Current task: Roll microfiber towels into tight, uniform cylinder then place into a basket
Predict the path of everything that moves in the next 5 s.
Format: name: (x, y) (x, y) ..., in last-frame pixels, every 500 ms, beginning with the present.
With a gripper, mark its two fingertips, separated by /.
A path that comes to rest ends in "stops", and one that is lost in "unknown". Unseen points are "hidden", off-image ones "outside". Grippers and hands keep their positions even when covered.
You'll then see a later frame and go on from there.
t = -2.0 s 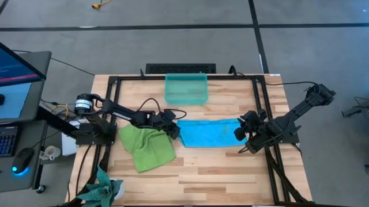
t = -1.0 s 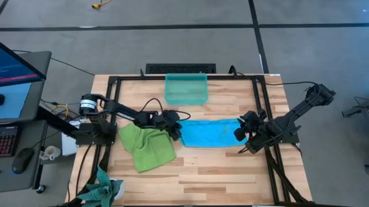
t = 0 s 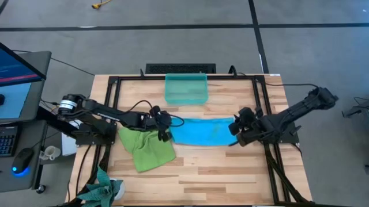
robot's right gripper: (234, 115)/(239, 112) (232, 120)/(237, 117) (237, 117)/(242, 114) (237, 123)/(240, 120) (229, 124)/(232, 120) (230, 124)/(235, 120) (231, 125)/(235, 121) (234, 125)/(234, 124) (231, 125)/(234, 122) (231, 127)/(235, 124) (234, 125)/(234, 125)

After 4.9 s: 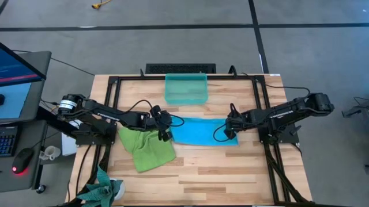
robot's left gripper: (172, 122)/(172, 122) (172, 122)/(172, 122) (173, 123)/(173, 123) (177, 127)/(177, 127) (180, 130)/(180, 130) (181, 134)/(181, 134) (182, 134)/(182, 134) (181, 131)/(181, 131) (180, 131)/(180, 131) (179, 130)/(179, 130) (176, 127)/(176, 127)
robot's right gripper: (233, 126)/(234, 125) (236, 125)/(237, 125) (234, 125)/(236, 124) (209, 124)/(210, 121) (202, 126)/(203, 120) (197, 128)/(198, 121) (198, 130)/(199, 123) (204, 130)/(205, 125) (207, 131)/(208, 127) (213, 131)/(214, 127) (219, 132)/(220, 128)

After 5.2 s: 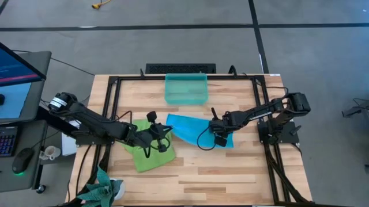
blue microfiber towel: (200, 132) (201, 132) (201, 132) (202, 132) (207, 128) (208, 120) (212, 111) (213, 105) (209, 115) (206, 128) (207, 138)
robot's left gripper: (174, 127)/(174, 127) (173, 128)/(173, 128) (173, 128)/(173, 128) (173, 128)/(173, 128) (176, 121)/(176, 121) (179, 108)/(179, 109) (182, 97)/(182, 97) (181, 95)/(181, 95) (176, 116)/(176, 116) (173, 131)/(173, 131) (173, 152)/(173, 153)
robot's right gripper: (221, 132)/(222, 128) (226, 134)/(227, 130) (230, 135)/(231, 131) (230, 133)/(230, 132) (242, 130)/(242, 130) (248, 121)/(248, 121) (247, 105)/(247, 105) (251, 96)/(251, 96) (247, 116)/(247, 116) (247, 143)/(247, 143) (248, 163)/(248, 163)

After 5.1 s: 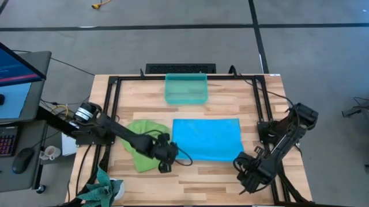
blue microfiber towel: (208, 140) (207, 137) (207, 134) (207, 132) stops
robot's left gripper: (172, 155)/(172, 155) (173, 143)/(173, 143) (170, 134)/(170, 134) (171, 129)/(171, 129) (171, 126)/(171, 126) (170, 124)/(171, 128) (170, 130)/(171, 134) (171, 130)/(172, 134) (173, 136)/(174, 141) (184, 133)/(184, 138) (183, 134)/(184, 138)
robot's right gripper: (248, 164)/(248, 164) (250, 146)/(250, 145) (242, 130)/(242, 130) (242, 126)/(242, 126) (238, 125)/(239, 125) (238, 125)/(238, 125) (238, 127)/(240, 124) (240, 122)/(244, 117) (226, 138)/(230, 133) (227, 139)/(230, 136) (231, 138)/(233, 136)

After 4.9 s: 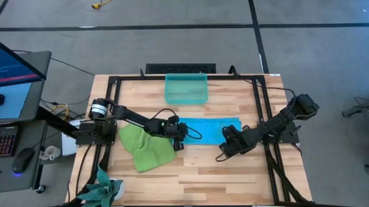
blue microfiber towel: (209, 131) (206, 133) (202, 137) (202, 137) (202, 137) (206, 141) (213, 147) (221, 154) stops
robot's left gripper: (183, 133)/(184, 137) (184, 144)/(185, 148) (184, 148)/(184, 153) (174, 139)/(175, 144) (172, 135)/(173, 140) (173, 132)/(174, 137) stops
robot's right gripper: (230, 139)/(232, 137) (232, 130)/(232, 130) (227, 123)/(227, 123) (197, 149)/(197, 149) (193, 156)/(193, 155) (207, 164)/(208, 164) (229, 172)/(229, 171) (231, 162)/(231, 162) (228, 126)/(228, 125) (223, 125)/(224, 124) (221, 126)/(221, 126)

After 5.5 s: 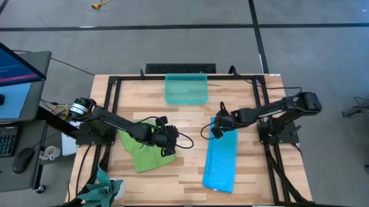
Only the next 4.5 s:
blue microfiber towel: (221, 154) (217, 151) (212, 148) (212, 147) (212, 147) (208, 146) (203, 144) (198, 142) stops
robot's left gripper: (174, 132)/(176, 136) (174, 132)/(175, 136) (178, 134)/(179, 138) (196, 141)/(196, 146) (204, 146)/(204, 150) (202, 147)/(203, 151) (194, 141)/(194, 145) (188, 139)/(188, 143) (183, 145)/(183, 149) (179, 161)/(178, 165)
robot's right gripper: (220, 126)/(221, 126) (208, 124)/(209, 123) (200, 120)/(200, 119) (217, 118)/(217, 118) (218, 119)/(218, 118) (217, 119)/(218, 118) (218, 119)/(218, 118) (218, 120)/(219, 120) (217, 128)/(217, 127) (217, 151)/(217, 150)

